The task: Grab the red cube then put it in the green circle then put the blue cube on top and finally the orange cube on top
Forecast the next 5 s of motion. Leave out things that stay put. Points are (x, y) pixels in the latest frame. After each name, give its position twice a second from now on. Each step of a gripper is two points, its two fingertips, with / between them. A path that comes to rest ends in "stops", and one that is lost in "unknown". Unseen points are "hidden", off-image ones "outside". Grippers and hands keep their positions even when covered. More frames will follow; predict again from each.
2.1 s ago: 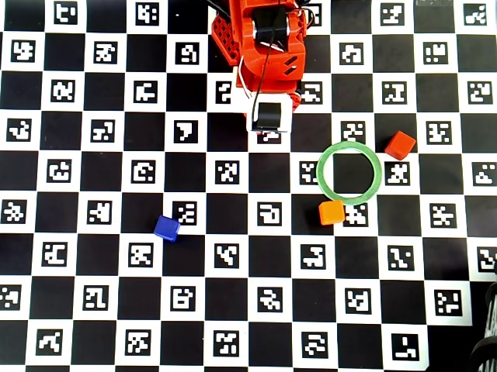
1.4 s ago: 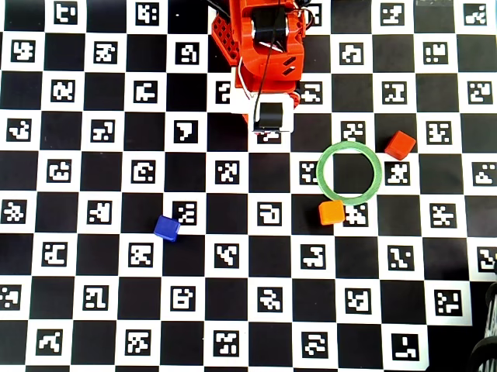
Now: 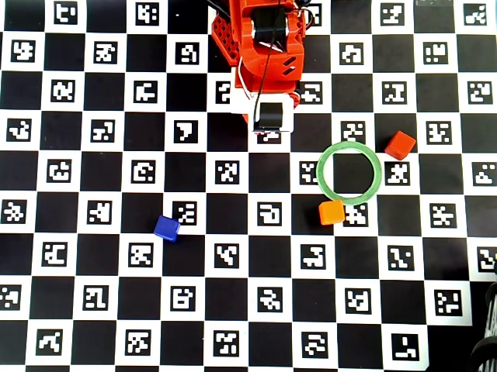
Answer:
red robot gripper: (262, 98)/(269, 98) (262, 98)/(269, 98) (264, 100)/(271, 103) (282, 108)/(288, 119) (316, 120)/(325, 144) (353, 132)/(366, 169) (398, 135)/(406, 183) (404, 136)/(414, 184) (399, 134)/(410, 181) (397, 133)/(409, 179) (395, 133)/(411, 176)

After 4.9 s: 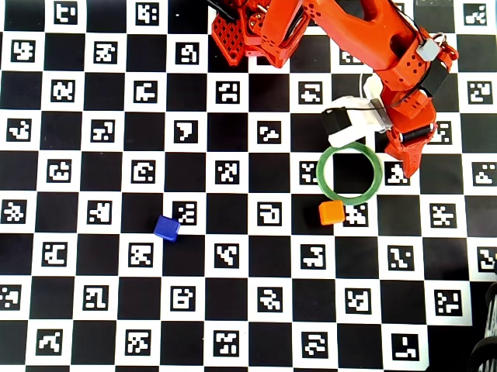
red cube: (400, 145) (400, 145) (400, 145) (400, 145) (400, 145) (400, 145) (400, 145) hidden hidden (394, 157) (387, 160)
red robot gripper: (394, 133)/(408, 177) (397, 134)/(421, 175) (398, 135)/(432, 171) (399, 138)/(443, 169) (394, 137)/(434, 166) (390, 136)/(426, 165) (390, 135)/(423, 164) (391, 137)/(415, 157) (391, 137)/(410, 151) (389, 145)/(403, 164) (386, 150)/(391, 173)

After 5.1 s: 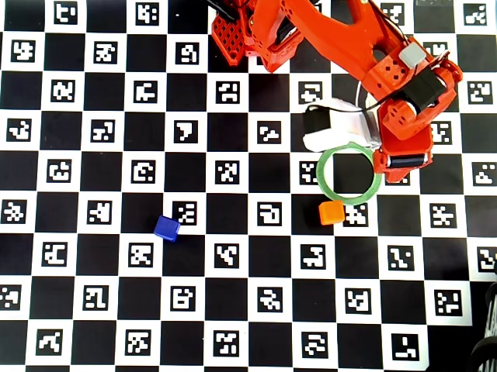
red cube: (385, 161) (374, 164) (364, 168) (357, 170) (355, 169) (353, 171) (350, 170) (350, 170) (349, 170) (349, 170) hidden
red robot gripper: (385, 150)/(388, 174) (374, 154)/(377, 177) (363, 157)/(366, 180) (356, 159)/(359, 182) (355, 159)/(358, 182) (353, 160)/(356, 184) (349, 160)/(353, 183) (349, 159)/(353, 188) (350, 157)/(355, 197) (348, 155)/(353, 197) (322, 153)/(324, 196)

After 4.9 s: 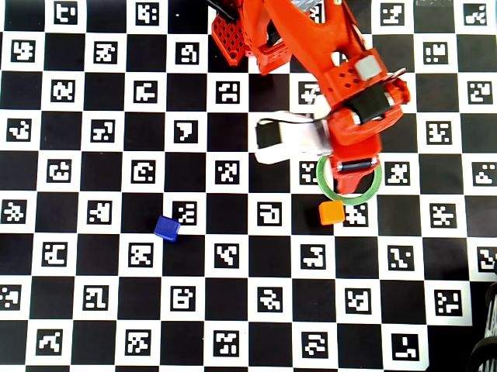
red robot gripper: (342, 151)/(345, 194) (242, 160)/(239, 205) (183, 170)/(182, 215) (172, 206)/(171, 250) (166, 215)/(165, 258) (165, 216)/(164, 259) (169, 219)/(167, 263) (170, 218)/(165, 260) (170, 218)/(160, 260) (170, 219)/(156, 261) (171, 219)/(156, 254)

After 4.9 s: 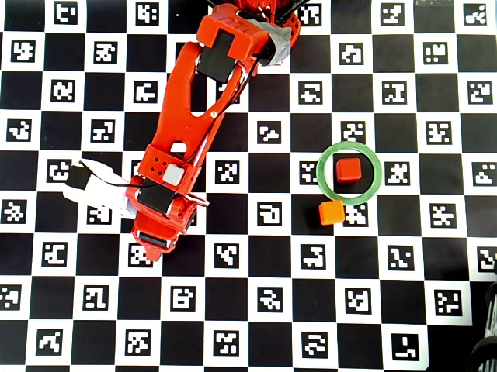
red robot gripper: (171, 219)/(155, 259) (167, 215)/(159, 236) (173, 201)/(164, 222) (270, 190)/(265, 213) (339, 172)/(335, 196) (360, 153)/(360, 177) (369, 157)/(370, 181) (364, 158)/(366, 182) (358, 160)/(361, 184) (353, 162)/(356, 186) (351, 164)/(354, 187)

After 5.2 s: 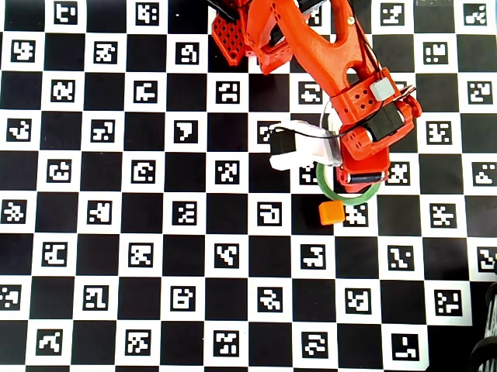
red robot gripper: (351, 164)/(353, 188) (354, 162)/(356, 185) (354, 162)/(356, 185) (354, 162)/(356, 185) (353, 161)/(356, 192) (353, 168)/(354, 204) (351, 179)/(351, 216) (350, 191)/(348, 228) (347, 198)/(344, 236) (343, 202)/(341, 240) (339, 207)/(338, 245)

